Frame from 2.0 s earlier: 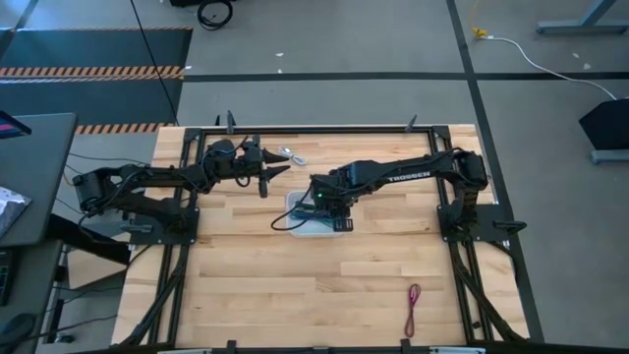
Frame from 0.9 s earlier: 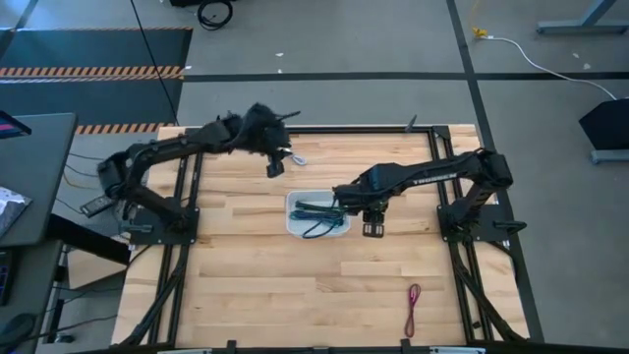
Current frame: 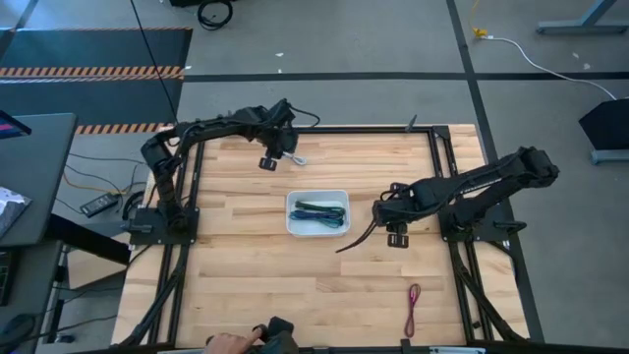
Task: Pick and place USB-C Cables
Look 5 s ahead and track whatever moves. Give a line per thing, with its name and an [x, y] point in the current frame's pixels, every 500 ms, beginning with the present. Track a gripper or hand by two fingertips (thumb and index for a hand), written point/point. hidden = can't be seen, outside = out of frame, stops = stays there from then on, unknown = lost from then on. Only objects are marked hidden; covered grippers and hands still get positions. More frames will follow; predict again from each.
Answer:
white coiled cable: [292, 156] [292, 156] [292, 156] [292, 156] [293, 148] [295, 136] hidden hidden [322, 204] stops
human hand: [261, 343]/[260, 329] [265, 337]/[263, 323] [265, 334]/[263, 320] [263, 336]/[262, 323] [263, 344]/[260, 332] [265, 352]/[259, 342] outside outside outside outside outside
robot's left gripper: [287, 148]/[285, 154] [288, 144]/[286, 150] [287, 147]/[285, 155] [285, 150]/[283, 157] [281, 149]/[281, 150] [295, 160]/[295, 161] [308, 206]/[308, 207] [310, 200]/[312, 208] [313, 210]/[312, 222] [321, 234]/[320, 246] [317, 257]/[316, 271]
robot's right gripper: [388, 226]/[388, 216] [384, 226]/[385, 216] [383, 226]/[384, 217] [383, 226]/[384, 217] [385, 232]/[387, 223] [402, 242]/[404, 232] [409, 252]/[412, 242] [412, 263]/[415, 254] [421, 287]/[418, 277] [426, 302]/[418, 293] [417, 311]/[409, 303]

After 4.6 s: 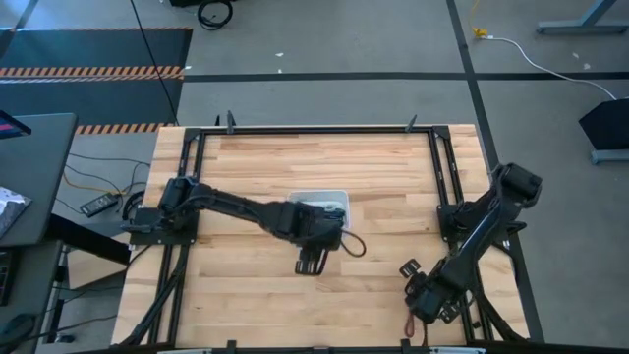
pink coiled cable: [412, 310] hidden hidden hidden [408, 313] [370, 296] [337, 253] [316, 215] [321, 221] [324, 226] [324, 226]
robot's left gripper: [322, 240]/[320, 252] [316, 261]/[315, 275] [308, 280]/[308, 294] [308, 300]/[308, 315] [305, 304]/[305, 319] [302, 308]/[303, 323] [297, 314]/[297, 329] [289, 320]/[289, 335] [292, 317]/[291, 331] [313, 273]/[312, 285] [309, 213]/[309, 225]
robot's right gripper: [427, 302]/[420, 293] [416, 313]/[408, 305] [415, 314]/[406, 306] [411, 311]/[405, 305] [408, 308]/[406, 306] [371, 292]/[370, 292] [334, 240]/[333, 240] [324, 215]/[323, 215] [324, 218]/[324, 209] [355, 207]/[356, 196] [374, 216]/[374, 205]

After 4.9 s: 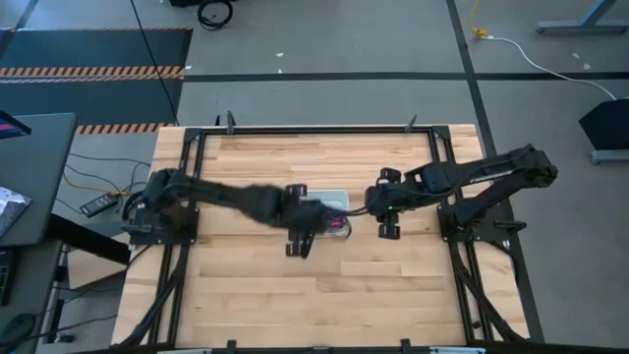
robot's left gripper: [309, 217]/[309, 230] [306, 199]/[306, 208] [313, 195]/[313, 196] [308, 194]/[308, 194] [265, 201]/[265, 201] [254, 206]/[254, 206] [254, 208]/[254, 208] [250, 211]/[250, 211] stops
robot's right gripper: [372, 215]/[373, 204] [379, 211]/[380, 200] [379, 208]/[379, 208] [388, 209]/[388, 209] [388, 213]/[388, 213] [391, 219]/[391, 218] stops

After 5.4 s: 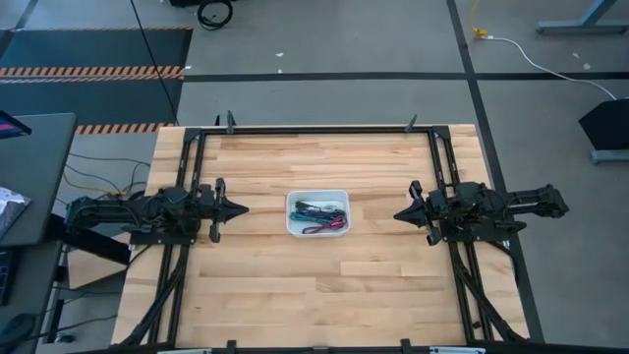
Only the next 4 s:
human hand: outside outside outside [28, 343]/[22, 329] [32, 328]/[27, 319] [31, 336]/[24, 325] [30, 342]/[23, 329] stops

